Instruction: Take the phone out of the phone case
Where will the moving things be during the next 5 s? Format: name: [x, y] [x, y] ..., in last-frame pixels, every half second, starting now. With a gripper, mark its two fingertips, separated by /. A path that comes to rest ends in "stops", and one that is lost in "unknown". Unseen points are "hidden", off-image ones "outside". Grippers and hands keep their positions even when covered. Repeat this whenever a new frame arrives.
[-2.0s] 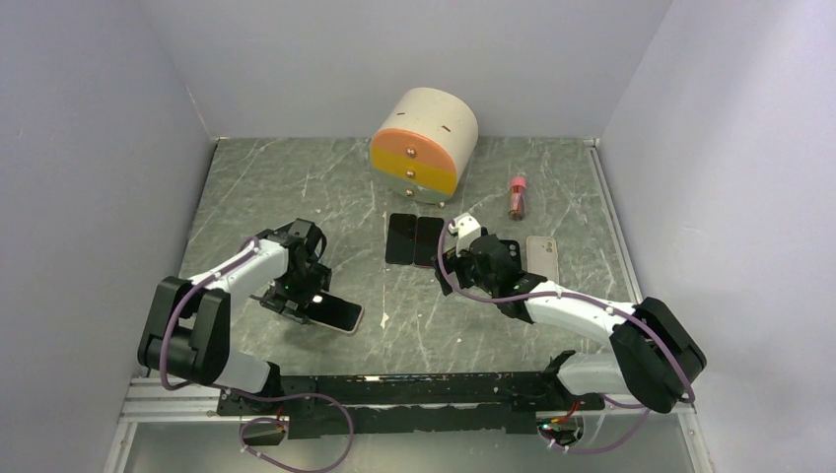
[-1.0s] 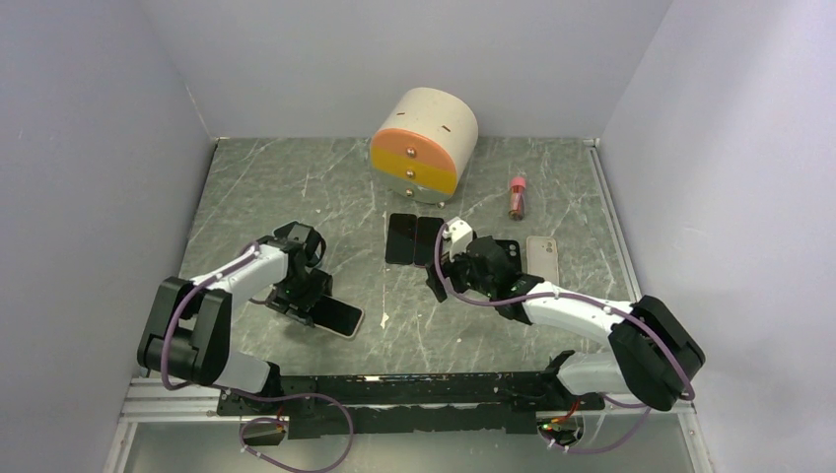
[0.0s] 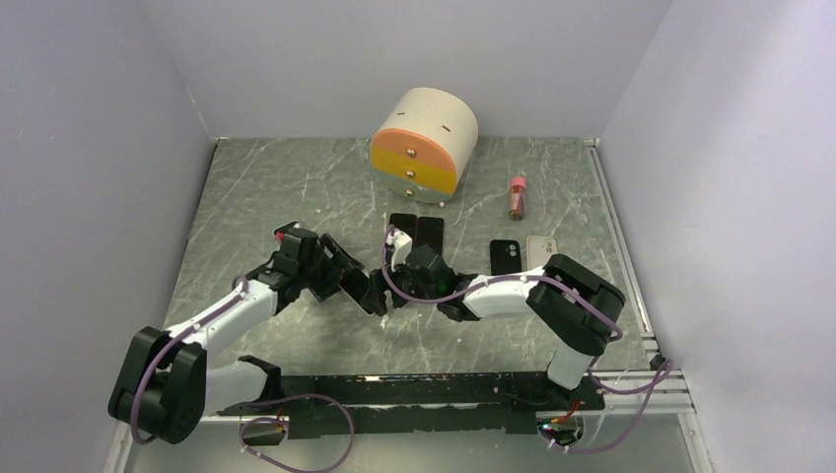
black phone: [357, 286] [372, 283] [389, 271] [390, 268] [389, 269] [389, 272] [387, 277] stops
beige phone case: [357, 286] [372, 283] [389, 271] [390, 268] [389, 269] [389, 272] [387, 277] stops
robot's left gripper: [341, 285]/[360, 267] [351, 279]/[369, 264] [350, 263]/[367, 255] [365, 254]/[376, 253] [383, 252]/[385, 254] [386, 255]/[386, 256] [381, 259]/[382, 261] [383, 263]/[383, 265] stops
robot's right gripper: [361, 301]/[383, 286] [364, 289]/[368, 286] [386, 278]/[388, 276] [386, 278]/[387, 276] [384, 281]/[385, 279] [398, 282]/[399, 275] [413, 300]/[415, 280] [415, 309]/[414, 290] [412, 309]/[411, 303] stops

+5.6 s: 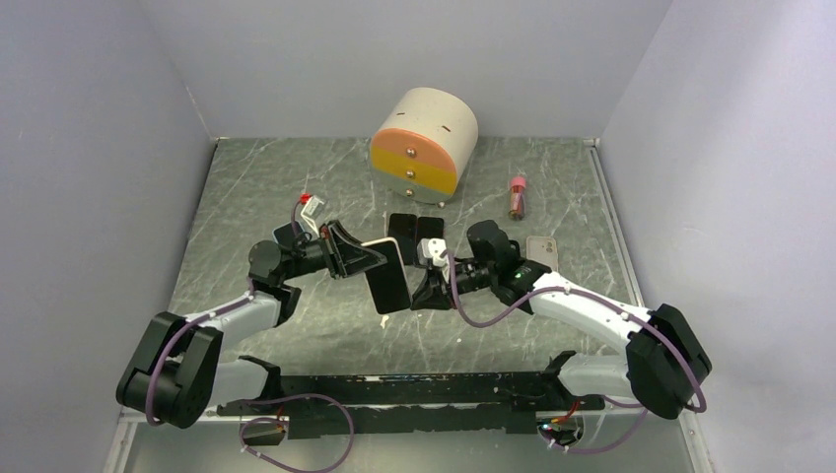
black phone: [387, 276] [386, 269] [387, 265] [392, 265] [397, 266] [400, 266] [403, 267] [404, 271] [402, 279] [399, 287] [397, 285]
beige phone case: [387, 276] [386, 269] [387, 265] [392, 265] [397, 266] [400, 266] [403, 267] [404, 271] [402, 279] [399, 287] [398, 285]
robot's left gripper: [388, 256]/[388, 258] [390, 248]/[390, 249] [394, 243]/[394, 245] [398, 240]/[398, 241] [405, 246]/[405, 248] [408, 244]/[408, 246] [409, 248]/[412, 252] [394, 280]/[408, 281] [370, 287]/[393, 291] [387, 291]/[411, 301] [391, 292]/[413, 303]
robot's right gripper: [409, 305]/[409, 300] [404, 301]/[404, 298] [406, 293]/[406, 291] [406, 289]/[407, 286] [404, 276]/[406, 270] [404, 275]/[405, 271] [408, 278]/[408, 277] [414, 275]/[415, 274] [407, 289]/[408, 289] stops

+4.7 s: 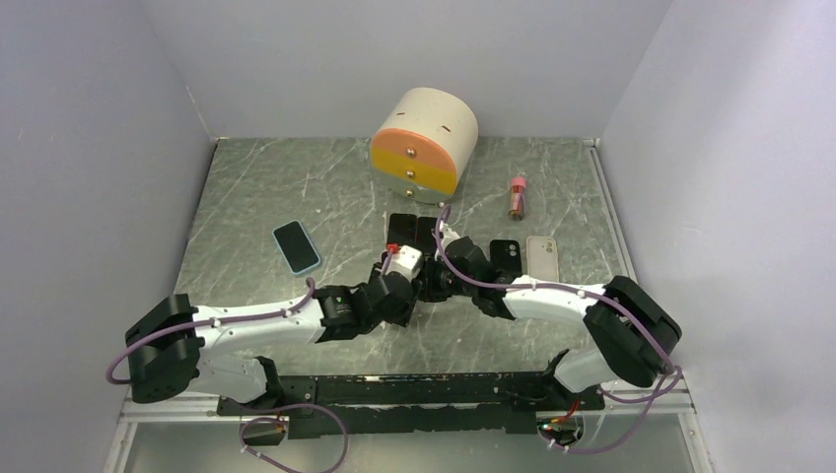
beige phone case: [398, 290] [398, 282] [400, 278] [403, 280] [404, 282] [403, 284] [402, 286] [415, 277] [450, 266] [475, 271] [477, 268]
robot's left gripper: [389, 293]/[410, 303] [390, 292]/[412, 303] [392, 293]/[404, 296] [390, 294]/[394, 295] [384, 298]/[385, 298] [374, 294]/[374, 294] [357, 291]/[357, 291] [349, 294]/[349, 294] [350, 281]/[350, 281] stops
robot's right gripper: [405, 291]/[407, 291] [407, 293]/[408, 293] [403, 287]/[404, 288] [400, 289]/[401, 289] [394, 291]/[395, 291] [383, 287]/[384, 287] [413, 291]/[414, 291] [416, 288]/[417, 288] [470, 271]/[471, 272] [488, 281]/[489, 281] [487, 274]/[489, 275]

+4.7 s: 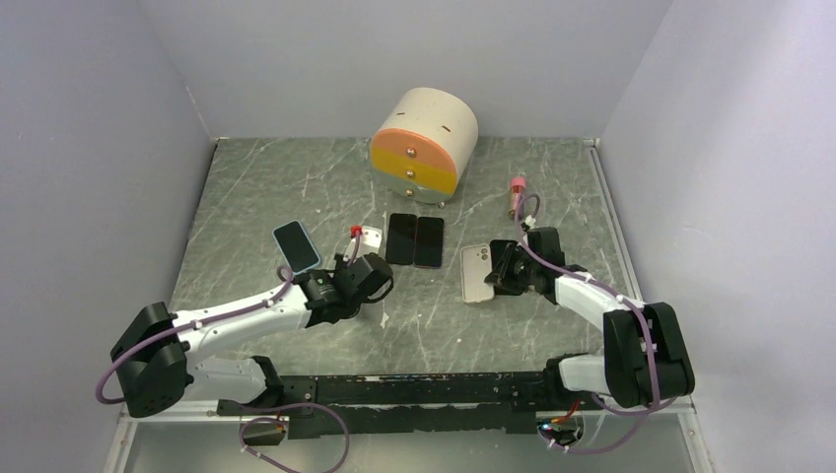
robot's left gripper: [350, 277]/[351, 278] [351, 275]/[351, 275] [354, 270]/[355, 270] [366, 256]/[366, 256] [369, 251]/[375, 255] [365, 252]/[377, 256] [359, 249]/[382, 253] [343, 240]/[369, 234] [355, 245]/[377, 237] [351, 248]/[374, 238] [313, 254]/[338, 237]
robot's right gripper: [488, 279]/[491, 280] [487, 269]/[492, 271] [488, 265]/[502, 270] [490, 250]/[517, 255] [498, 251]/[525, 257] [496, 252]/[524, 257] [495, 252]/[522, 258] [495, 252]/[524, 257] [496, 251]/[525, 256] [495, 253]/[524, 259] [462, 264]/[491, 264]

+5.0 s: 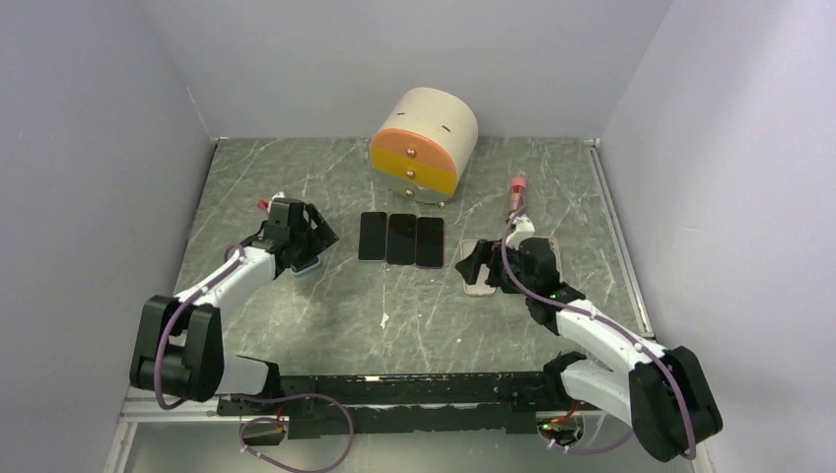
beige phone case: [478, 267] [478, 267] [478, 267] [490, 267] [501, 267] stops
phone in light blue case: [297, 247] [297, 247] [297, 247] [297, 247] [297, 247] [297, 247] [297, 247] [297, 248] [297, 250] [306, 252] [330, 256]
black phone case: [515, 265] [515, 265] [515, 265] [523, 264] [531, 263] stops
beige phone case: [543, 263] [543, 263] [543, 263] [551, 260] [560, 258] stops
robot's left gripper: [310, 256]/[335, 238] [293, 263]/[320, 241] [291, 261]/[318, 239] [291, 260]/[319, 238] [291, 260]/[319, 239] [288, 262]/[315, 240] [276, 252]/[304, 232] [277, 253]/[307, 238] [281, 254]/[306, 241] [292, 259]/[313, 242] [329, 262]/[348, 246]
robot's right gripper: [459, 264]/[488, 262] [432, 266]/[463, 263] [428, 267]/[460, 266] [440, 267]/[474, 266] [453, 262]/[488, 265] [447, 246]/[480, 247] [462, 248]/[495, 246] [466, 245]/[499, 243] [465, 245]/[498, 243] [444, 258]/[474, 254] [409, 276]/[440, 267]

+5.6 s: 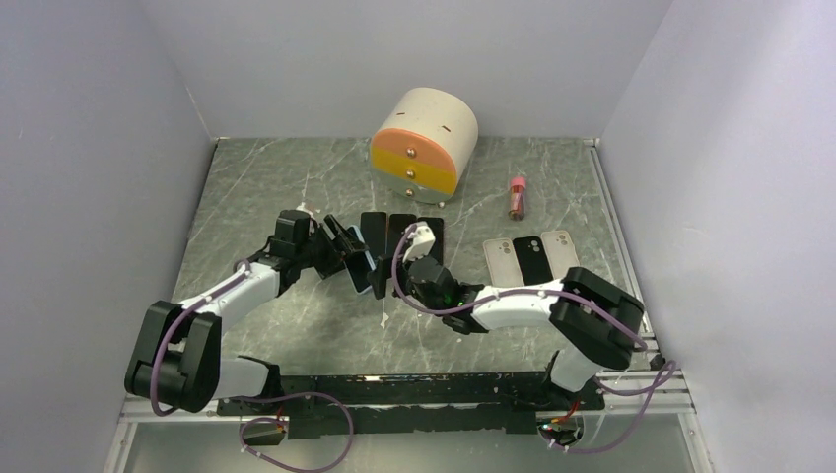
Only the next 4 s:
phone in light blue case: [358, 260] [367, 257] [380, 257] [387, 256] [390, 255] [393, 254] [389, 245] [385, 237] [380, 229]
robot's left gripper: [348, 263]/[366, 248] [360, 262]/[377, 249] [365, 257]/[384, 245] [360, 240]/[379, 238] [383, 236]/[388, 243] [391, 241]/[391, 248] [397, 248]/[396, 252] [395, 245]/[395, 247] [383, 224]/[383, 225]
robot's right gripper: [368, 274]/[398, 264] [366, 271]/[382, 265] [379, 267]/[383, 265] [401, 262]/[403, 261] [398, 268]/[399, 266] [399, 266]/[399, 264] [399, 260]/[400, 258] [396, 263]/[397, 258] [392, 269]/[395, 252]

